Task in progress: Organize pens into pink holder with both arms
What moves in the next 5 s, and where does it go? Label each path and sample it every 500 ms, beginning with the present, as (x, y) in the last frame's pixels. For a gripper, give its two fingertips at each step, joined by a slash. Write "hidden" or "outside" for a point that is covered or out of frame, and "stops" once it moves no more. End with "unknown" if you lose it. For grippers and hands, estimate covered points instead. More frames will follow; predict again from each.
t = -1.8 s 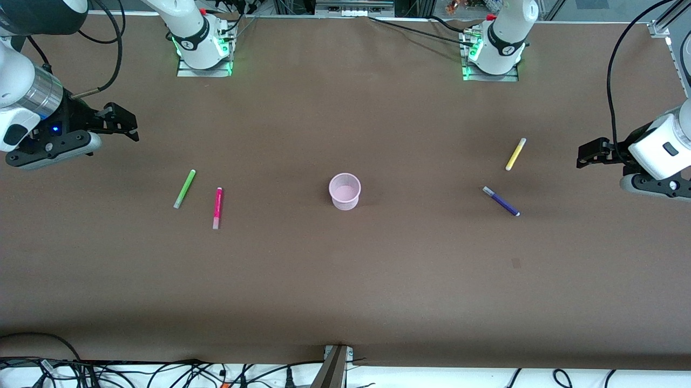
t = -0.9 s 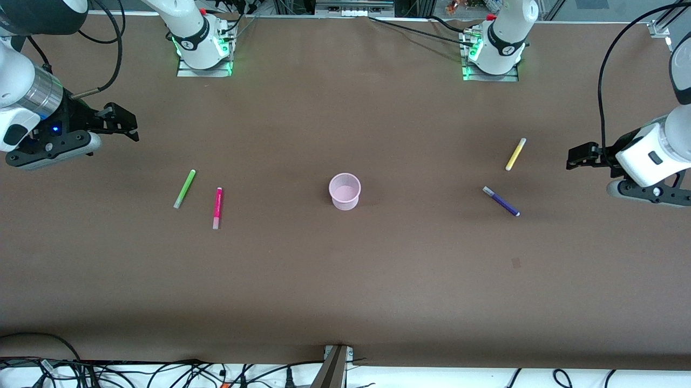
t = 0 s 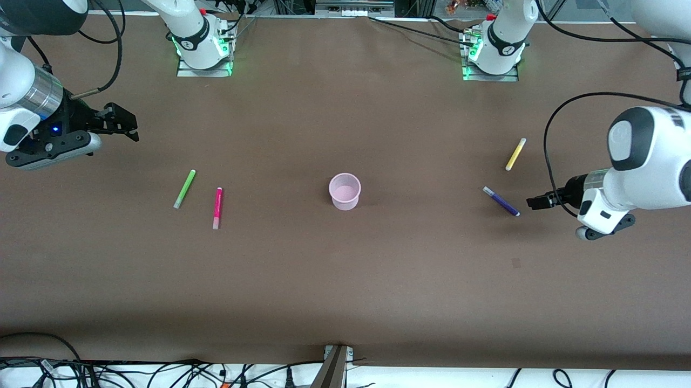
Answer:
purple pen: (501, 202) (501, 202) (501, 202) (501, 202) (499, 202) (495, 202) (491, 202) (460, 191) (423, 186) (387, 180) (373, 182)
robot's left gripper: (529, 202)/(558, 192) (511, 212)/(532, 196) (497, 215)/(519, 199) (500, 214)/(517, 201) (502, 213)/(516, 202) (505, 210)/(509, 207) (508, 219)/(512, 215) (463, 199)/(466, 194) (393, 175)/(395, 170) (394, 183)/(395, 178) (381, 185)/(383, 180)
robot's right gripper: (94, 151)/(135, 138) (88, 152)/(130, 139) (88, 152)/(130, 140) (88, 152)/(130, 140) (88, 152)/(130, 140) (88, 152)/(130, 140) (88, 152)/(130, 140) (78, 152)/(120, 141) (78, 151)/(120, 141) (78, 153)/(120, 142) (78, 158)/(120, 147)

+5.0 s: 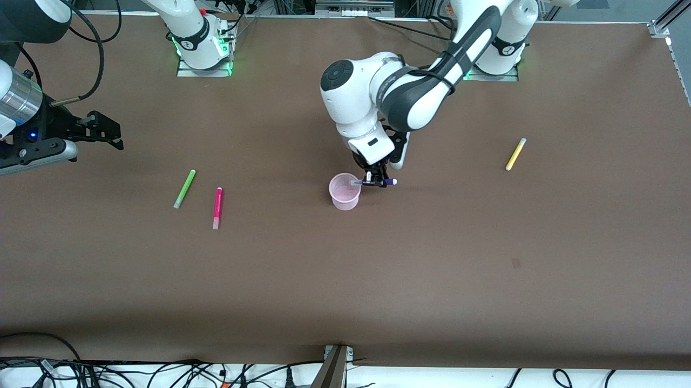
purple pen: (374, 182) (365, 185) (359, 185) (351, 188) (345, 194) stops
robot's left gripper: (382, 185)/(383, 180) (372, 189)/(374, 185) (361, 190)/(364, 185) (359, 190)/(363, 184) (353, 197)/(366, 179) (388, 192)/(412, 166) (485, 175)/(522, 157) (566, 171)/(608, 172) (570, 179)/(610, 184) (578, 175)/(620, 181) (574, 162)/(617, 169)
robot's right gripper: (78, 158)/(120, 147) (78, 158)/(121, 147) (81, 159)/(123, 148) (85, 159)/(127, 147) (92, 169)/(133, 158) (99, 175)/(137, 165) (121, 182)/(154, 174) (176, 189)/(205, 186) (200, 190)/(225, 190) (212, 192)/(228, 192) (215, 193)/(226, 193)

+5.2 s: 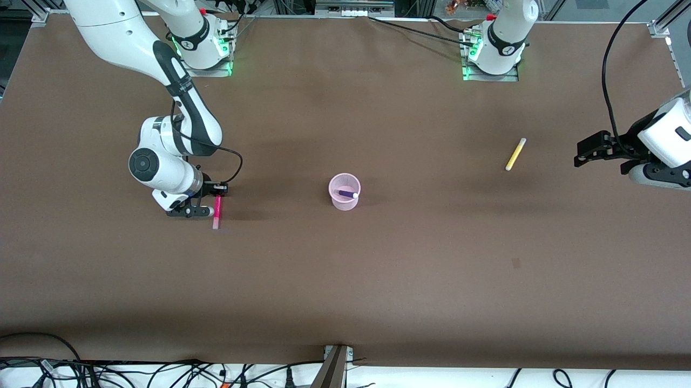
pink pen: (217, 208) (218, 208) (227, 207) (288, 190) (346, 167) (355, 167) (355, 172) (349, 182) stops
robot's left gripper: (577, 163)/(620, 169) (586, 157)/(630, 163) (573, 170)/(614, 172) (573, 172)/(613, 174) (597, 170)/(640, 171) (591, 169)/(634, 171) (589, 168)/(632, 171) (592, 168)/(635, 171) (592, 165)/(636, 168) stops
robot's right gripper: (216, 194)/(222, 194) (217, 194)/(222, 194) (226, 190)/(230, 191) (292, 173)/(297, 175) (357, 149)/(361, 153) (364, 152)/(367, 156) (364, 155)/(368, 159) (353, 156)/(364, 167) (321, 167)/(342, 185) (245, 180)/(269, 194) (172, 167)/(204, 177)

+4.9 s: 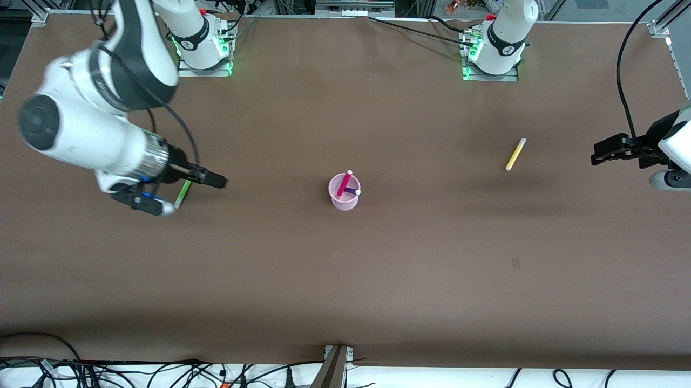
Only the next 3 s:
robot's right gripper: (192, 172)/(222, 183) (90, 142)/(128, 144) (72, 138)/(114, 139) (78, 140)/(120, 139) (69, 145)/(110, 144) (79, 147)/(119, 143) (74, 151)/(116, 147)

